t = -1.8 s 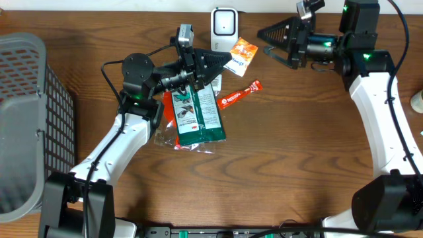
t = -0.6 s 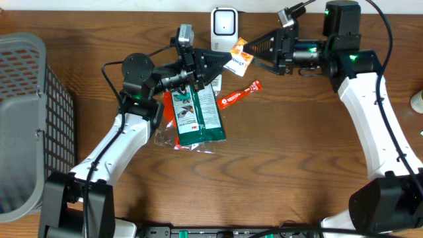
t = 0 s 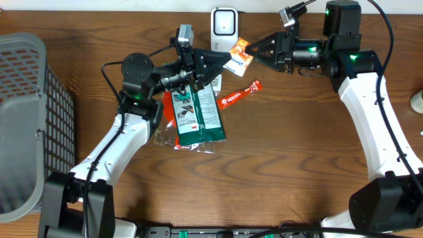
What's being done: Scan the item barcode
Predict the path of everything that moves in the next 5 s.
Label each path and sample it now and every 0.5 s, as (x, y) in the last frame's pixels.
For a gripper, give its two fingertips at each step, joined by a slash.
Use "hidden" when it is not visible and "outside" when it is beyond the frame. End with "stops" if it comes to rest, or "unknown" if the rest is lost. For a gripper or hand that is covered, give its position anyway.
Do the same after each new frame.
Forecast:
orange and white Kleenex tissue pack: (239, 57) (243, 62) (254, 87) (259, 114) (248, 117) (236, 116) (237, 117) (234, 106) (237, 98) (240, 90) (261, 49)
robot's left gripper: (230, 58)/(230, 56) (231, 63)/(231, 55) (232, 65)/(231, 56) (232, 72)/(232, 62) (230, 84)/(232, 74) stops
robot's right gripper: (247, 51)/(248, 54) (254, 56)/(255, 59) (268, 75)/(269, 78) (268, 112)/(269, 116) (255, 97)/(257, 100) (243, 107)/(246, 111) (250, 115)/(252, 119) (244, 98)/(246, 102) (250, 93)/(252, 98) (251, 81)/(253, 85) (274, 38)/(278, 39)

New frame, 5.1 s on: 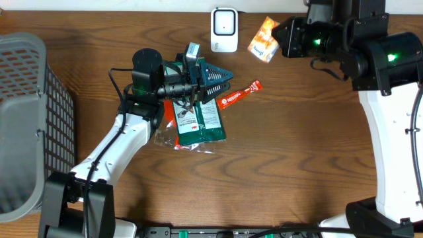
orange and white Kleenex tissue pack: (266, 40) (249, 25) (235, 22) (224, 19) (221, 18) (218, 15) (214, 10) (212, 10) (213, 16) stops
robot's left gripper: (230, 83)/(232, 75) (229, 82)/(232, 76) (229, 81)/(233, 77) (229, 80)/(232, 77) (225, 86)/(230, 82) (224, 85)/(229, 82) (219, 92)/(226, 88) (213, 92)/(221, 89) (206, 95)/(215, 91) (201, 96)/(211, 92) (199, 97)/(209, 93)
robot's right gripper: (275, 31)/(279, 31) (251, 16)/(254, 13) (222, 20)/(223, 16) (231, 20)/(231, 17) (224, 24)/(224, 22) (226, 10)/(227, 7) (218, 8)/(220, 6) (219, 13)/(220, 10) stops

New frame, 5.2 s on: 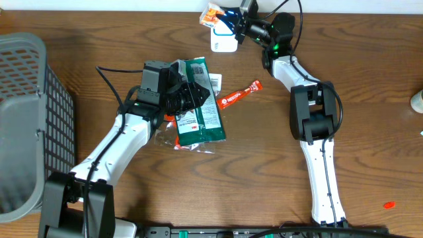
orange and white Kleenex tissue pack: (211, 15) (211, 15) (259, 1) (304, 7) (312, 39) (324, 32) (371, 34) (385, 57) (399, 80) (414, 104) (407, 85)
robot's right gripper: (218, 15)/(220, 12) (219, 14)/(220, 11) outside outside (320, 39)/(322, 40) (336, 24)/(339, 24) (384, 29)/(388, 29) (413, 27)/(418, 27) outside outside (410, 106)/(416, 107)

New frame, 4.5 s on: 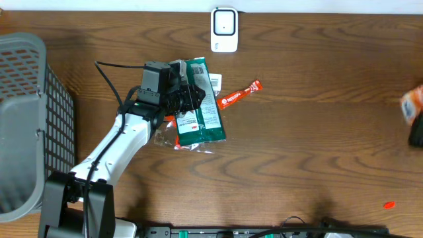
orange and white Kleenex tissue pack: (414, 104) (407, 85) (416, 79) hidden hidden (420, 124) hidden hidden (421, 157) hidden (421, 157)
robot's left gripper: (193, 95)/(204, 94) (193, 96)/(204, 94) (193, 96)/(204, 94) (193, 96)/(204, 94) (193, 96)/(204, 94) (193, 96)/(204, 94) (193, 96)/(204, 94) (193, 96)/(204, 94) (192, 96)/(204, 94) (156, 74)/(183, 73) (120, 97)/(146, 90)
robot's right gripper: outside (410, 106)/(416, 107) outside outside outside outside outside outside outside (338, 56)/(364, 59) (256, 89)/(280, 81)

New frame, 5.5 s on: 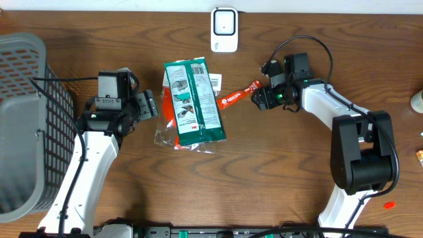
red Nescafe stick sachet: (239, 95) (239, 95) (238, 95) (237, 96) (236, 96) (237, 94) (238, 86) (244, 79) (250, 73) (251, 71) (246, 76)
robot's left gripper: (127, 108)/(152, 101) (133, 111)/(158, 104) (138, 113)/(163, 107) (138, 113)/(163, 107) (138, 112)/(163, 107) (138, 112)/(163, 107) (138, 113)/(163, 107) (188, 104)/(206, 101) (235, 95)/(247, 91) (234, 101)/(250, 93) (232, 95)/(242, 89)
robot's right gripper: (251, 98)/(268, 92) (249, 91)/(260, 86) (245, 89)/(257, 84) (241, 83)/(253, 79) (230, 83)/(242, 81) (236, 81)/(236, 81) (227, 74)/(227, 74) (251, 55)/(251, 55) (254, 53)/(254, 53) (246, 55)/(246, 55) (233, 62)/(233, 62)

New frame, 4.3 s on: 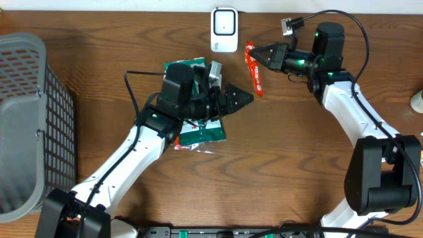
red Nescafe stick sachet: (254, 69) (248, 74) (242, 80) (240, 80) (238, 76) (238, 75) (236, 79) (226, 82) (231, 72) (262, 72) (252, 56)
robot's left gripper: (237, 104)/(252, 97) (232, 96)/(243, 90) (236, 90)/(247, 83) (242, 94)/(253, 88) (244, 97)/(255, 90) (248, 94)/(250, 92) (248, 95)/(248, 94) (238, 107)/(239, 107) (234, 85)/(235, 85) (268, 102)/(268, 103) (260, 90)/(260, 91)
robot's right gripper: (250, 52)/(250, 52) (236, 61)/(236, 61) (234, 63)/(234, 63) (233, 64)/(233, 64) (230, 57)/(230, 57) (229, 59)/(229, 59) (228, 58)/(230, 59) (252, 54)/(257, 57) (284, 76)/(299, 79) (282, 76)/(299, 79) (281, 80)/(300, 82)

